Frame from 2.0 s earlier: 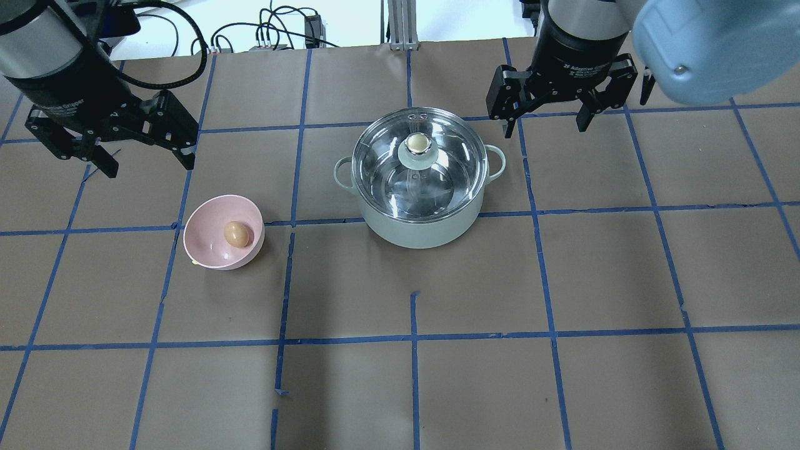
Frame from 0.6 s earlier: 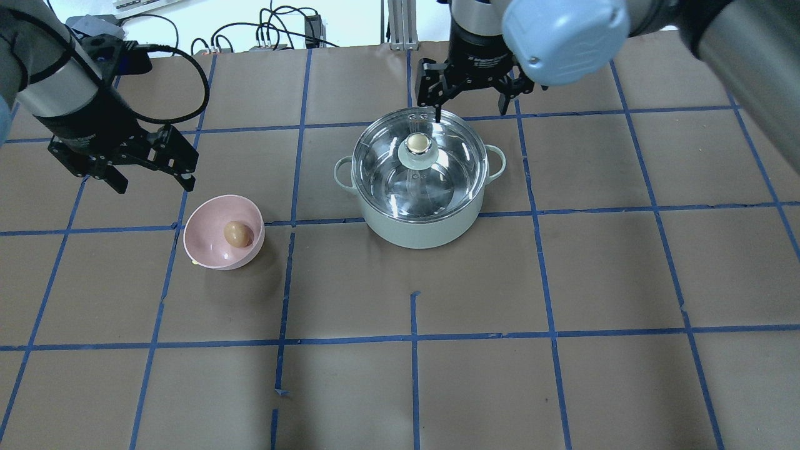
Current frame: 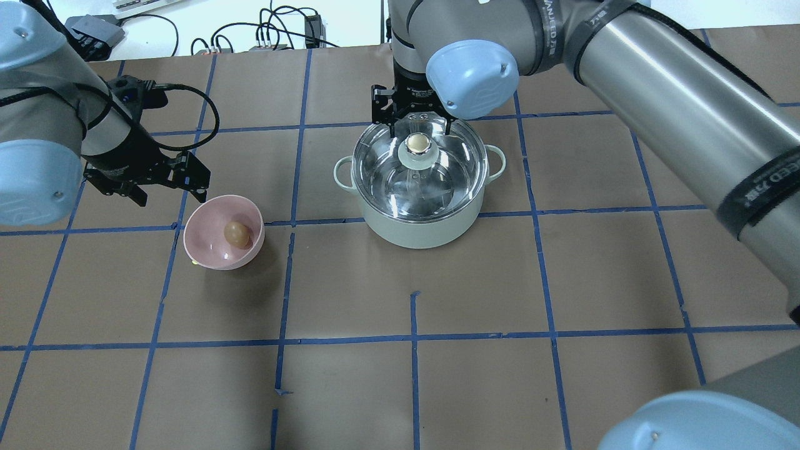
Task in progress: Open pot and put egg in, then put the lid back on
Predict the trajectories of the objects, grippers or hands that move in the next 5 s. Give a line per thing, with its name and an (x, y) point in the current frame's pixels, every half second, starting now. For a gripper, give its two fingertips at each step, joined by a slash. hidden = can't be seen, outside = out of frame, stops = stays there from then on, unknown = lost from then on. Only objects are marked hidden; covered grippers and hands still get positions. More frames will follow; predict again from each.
glass pot lid: (419, 164) (419, 164) (419, 164) (429, 157) (486, 120) (575, 128) (610, 156) stops
robot's left gripper: (149, 202)/(203, 197) (155, 207)/(207, 194) (171, 215)/(217, 192) (184, 216)/(223, 184) (197, 217)/(230, 182) (202, 228)/(234, 195) (201, 228)/(234, 195) (199, 227)/(235, 196) (202, 237)/(240, 209) (204, 243)/(244, 219) (202, 241)/(242, 217)
robot's right gripper: (396, 134)/(445, 132) (398, 148)/(443, 146) (406, 150)/(433, 149) (406, 139)/(434, 138) (471, 99)/(504, 98) (585, 120)/(622, 119) (595, 134)/(632, 133) stops

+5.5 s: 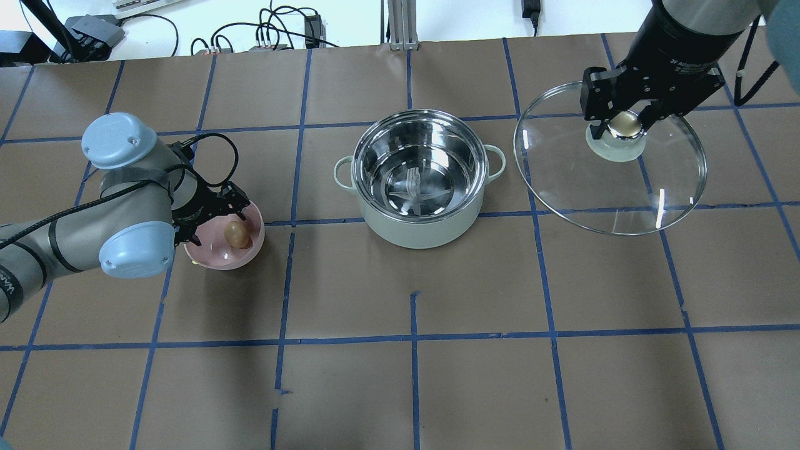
glass pot lid: (610, 157) (610, 157) (610, 157) (608, 158) (605, 159) (604, 159) (600, 157) (596, 156) stops
brown egg: (238, 234) (238, 234) (238, 234) (238, 234) (237, 234) (235, 235) (234, 235) (230, 231) (226, 217) (235, 187) (274, 149)
robot's left gripper: (203, 237)/(242, 213) (205, 234)/(243, 209) (208, 234)/(245, 210) (211, 240)/(247, 215) (214, 244)/(249, 220) (219, 243)/(248, 224) (225, 241)/(245, 228) (223, 238)/(242, 225) (215, 225)/(234, 212) (229, 186)/(249, 171) (271, 143)/(292, 127)
robot's right gripper: (595, 135)/(632, 134) (595, 135)/(632, 134) (595, 136)/(632, 135) (594, 136)/(631, 135) (590, 136)/(627, 135) (590, 136)/(627, 136) (587, 135)/(623, 134) (582, 133)/(619, 132) stops

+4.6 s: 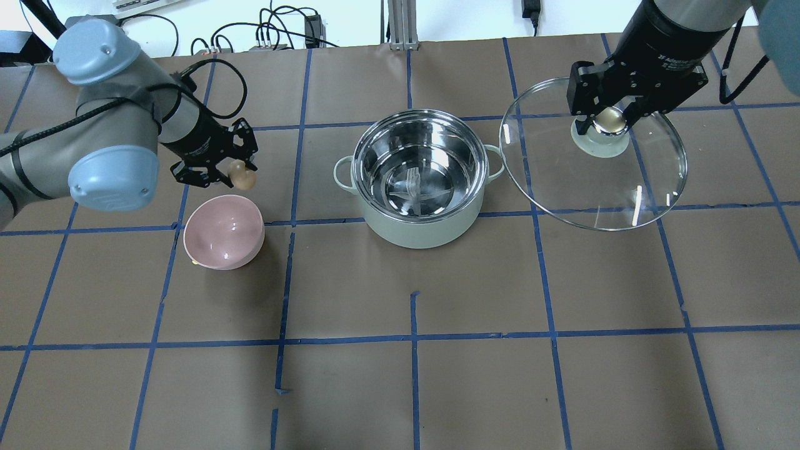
glass pot lid: (594, 154) (595, 155) (595, 156) (594, 157) (592, 155) (588, 146) (579, 139) (521, 145) (463, 150) (421, 155) (418, 159)
brown egg: (241, 176) (287, 138) (325, 138) (363, 143) (388, 149) (388, 156) (389, 162) stops
robot's left gripper: (240, 171)/(260, 156) (287, 139)/(308, 124) (341, 135)/(363, 124) (370, 140)/(393, 132) (375, 142)/(397, 137) (373, 146)/(397, 142) (351, 126)/(390, 119) (235, 132)/(283, 123) (150, 172)/(209, 160) (139, 167)/(200, 158) (131, 166)/(194, 158)
robot's right gripper: (580, 131)/(617, 131) (581, 132)/(618, 132) (580, 132)/(617, 132) (581, 133)/(617, 132) (580, 134)/(616, 134) (578, 130)/(614, 129) (565, 113)/(600, 112) (498, 111)/(530, 110) (421, 129)/(449, 127) (408, 137)/(435, 136) (404, 143)/(431, 141)

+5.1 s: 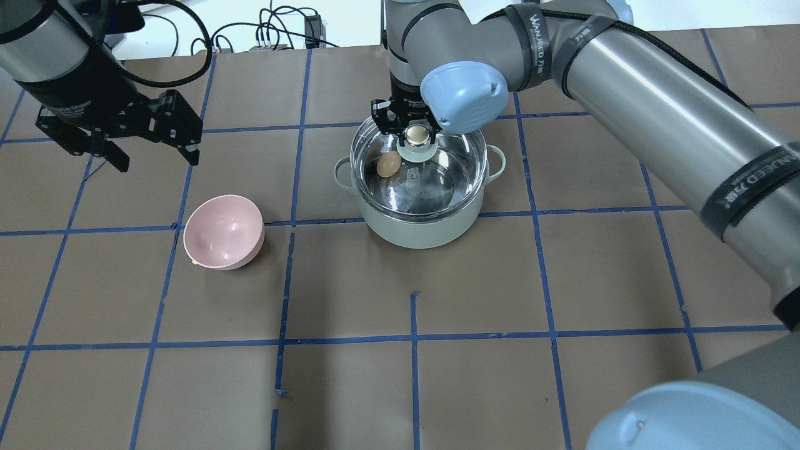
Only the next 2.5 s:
robot's left gripper: (129, 165)/(193, 158) (126, 154)/(191, 150) (127, 151)/(192, 149) stops
robot's right gripper: (404, 143)/(431, 141) (405, 149)/(432, 147) (404, 151)/(431, 149) (400, 146)/(440, 142) (422, 107)/(481, 103) (519, 119)/(588, 116)

